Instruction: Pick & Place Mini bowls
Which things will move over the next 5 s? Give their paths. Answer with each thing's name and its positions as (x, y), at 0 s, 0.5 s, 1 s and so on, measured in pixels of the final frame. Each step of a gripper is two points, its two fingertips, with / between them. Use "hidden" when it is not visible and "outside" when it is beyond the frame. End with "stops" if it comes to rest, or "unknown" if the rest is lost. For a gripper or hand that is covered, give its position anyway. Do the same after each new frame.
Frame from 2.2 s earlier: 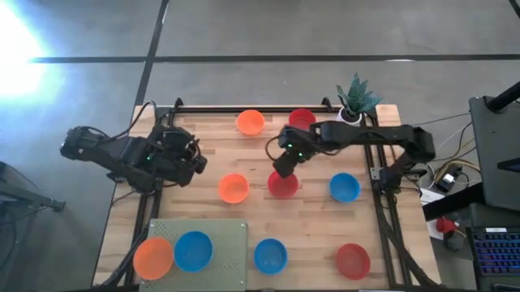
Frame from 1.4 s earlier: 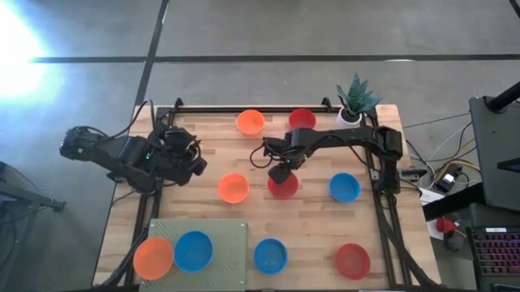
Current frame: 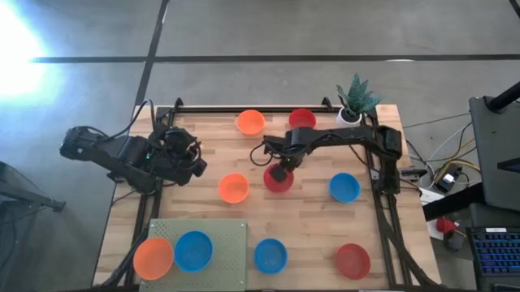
red mini bowl: (279, 178) (273, 151) (264, 136) (260, 138) (259, 140) (259, 140) (259, 140) (259, 141) (258, 142) (254, 143) (245, 157)
robot's left gripper: (197, 138)/(200, 141) (212, 136)/(215, 140) (237, 139)/(239, 143) (245, 136)/(248, 139) (243, 130)/(247, 134) (244, 129)/(248, 132) (243, 127)/(247, 130) (245, 130)/(248, 133) (245, 132)/(245, 132) (245, 132)/(245, 132) (233, 134)/(233, 134)
robot's right gripper: (287, 168)/(287, 168) (288, 142)/(288, 142) (277, 127)/(277, 127) (273, 129)/(273, 129) (272, 130)/(272, 130) (271, 130)/(271, 130) (271, 130)/(271, 130) (271, 130)/(271, 130) (271, 131)/(271, 131) (268, 134)/(273, 129) (277, 131)/(282, 124)

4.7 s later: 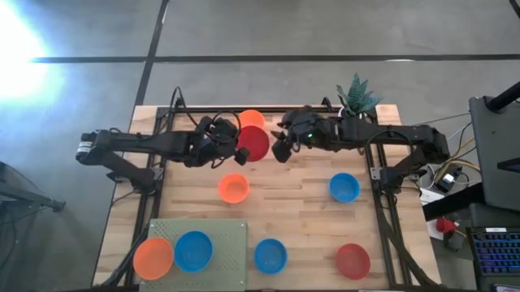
red mini bowl: (252, 144) (239, 168) (229, 201) (226, 222) (227, 234) (228, 245) stops
robot's left gripper: (240, 131)/(240, 131) (231, 147)/(231, 147) (232, 184)/(232, 184) (235, 209)/(235, 209) (235, 218)/(235, 218) (235, 228)/(235, 228) (235, 228)/(235, 229) (234, 229)/(233, 233) (233, 230)/(231, 234) (226, 218)/(225, 223) (223, 182)/(226, 185)
robot's right gripper: (271, 132)/(277, 125) (281, 132)/(286, 124) (283, 138)/(287, 130) (283, 139)/(286, 130) (283, 139)/(286, 130) (286, 137)/(288, 128) (286, 137)/(289, 128) (286, 137)/(289, 128) (286, 137)/(289, 128) (286, 137)/(289, 128) (286, 142)/(288, 134)

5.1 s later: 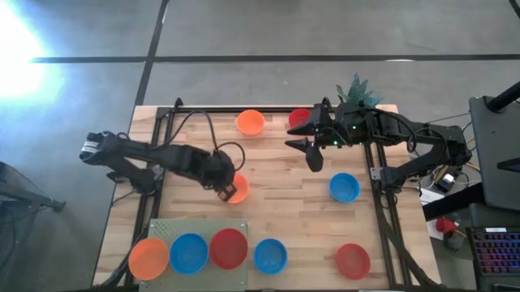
orange mini bowl: (233, 188) (233, 188) (233, 188) (233, 188) (232, 188) (230, 189) (212, 182) (189, 187) (170, 195) (160, 217) (151, 242)
robot's left gripper: (222, 178)/(224, 181) (219, 171)/(222, 173) (221, 173)/(224, 175) (221, 177)/(224, 179) (221, 182)/(223, 184) (220, 182)/(220, 182) (202, 173)/(202, 173) (185, 175)/(185, 175) (173, 178)/(173, 178) (160, 202)/(160, 202) (158, 224)/(158, 224)

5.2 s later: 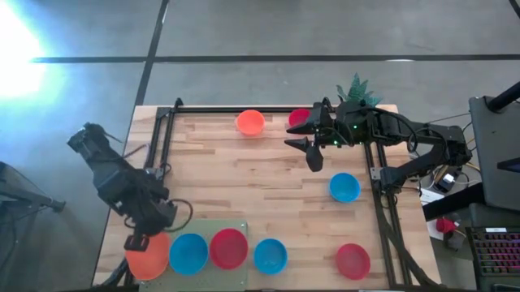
robot's left gripper: (157, 231)/(157, 231) (157, 237)/(157, 237) (157, 238)/(157, 238) (157, 236)/(156, 240) (152, 240)/(150, 244) (143, 240)/(141, 244) (147, 245)/(147, 246) (151, 243)/(151, 243) (172, 217)/(172, 217) (194, 166)/(194, 166) (197, 151)/(197, 151)
robot's right gripper: (285, 141)/(287, 132) (285, 141)/(287, 132) (285, 141)/(287, 132) (284, 140)/(286, 131) (284, 140)/(286, 131) (284, 140)/(286, 131) (284, 140)/(286, 131) (284, 140)/(286, 131) (284, 140)/(286, 131) (288, 131)/(294, 126) (294, 133)/(301, 130)

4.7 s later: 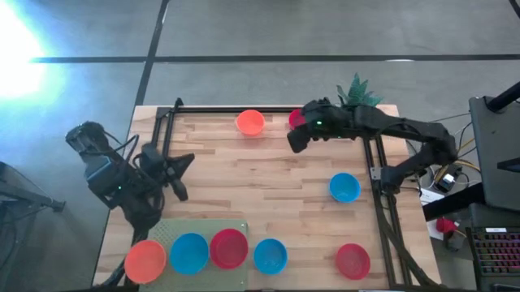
red mini bowl: (302, 121) (302, 121) (302, 121) (302, 121) (306, 124) (291, 135) (269, 163) (263, 170) (259, 174) stops
robot's right gripper: (291, 132)/(297, 128) (295, 132)/(302, 129) (294, 129)/(300, 126) (292, 136)/(297, 133) (294, 134)/(294, 134) (282, 148)/(282, 148) (271, 177)/(271, 177) (264, 184)/(264, 184) (264, 189)/(264, 189) (263, 189)/(262, 187) (260, 186)/(258, 181)

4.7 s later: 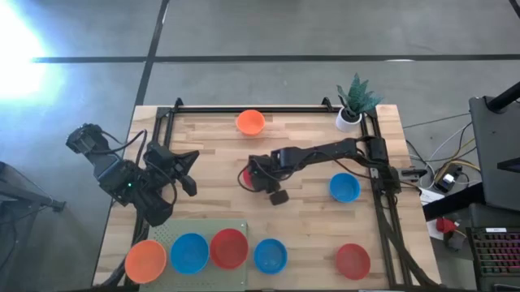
red mini bowl: (258, 174) (258, 174) (258, 174) (258, 174) (258, 174) (258, 174) (258, 174) (257, 174) (256, 173) (255, 171) (243, 166)
robot's left gripper: (199, 152)/(199, 152) (199, 152)/(199, 152) (212, 147)/(212, 147) (222, 145)/(224, 146) (235, 151)/(239, 153) (238, 158)/(241, 159) (243, 163)/(247, 165) (242, 165)/(245, 166) (241, 169)/(243, 170) (244, 166)/(244, 166) (235, 155)/(235, 155)
robot's right gripper: (263, 190)/(261, 186) (261, 181)/(259, 177) (269, 157)/(269, 154) (288, 149)/(288, 146) (299, 143)/(299, 141) (304, 142)/(303, 139) stops

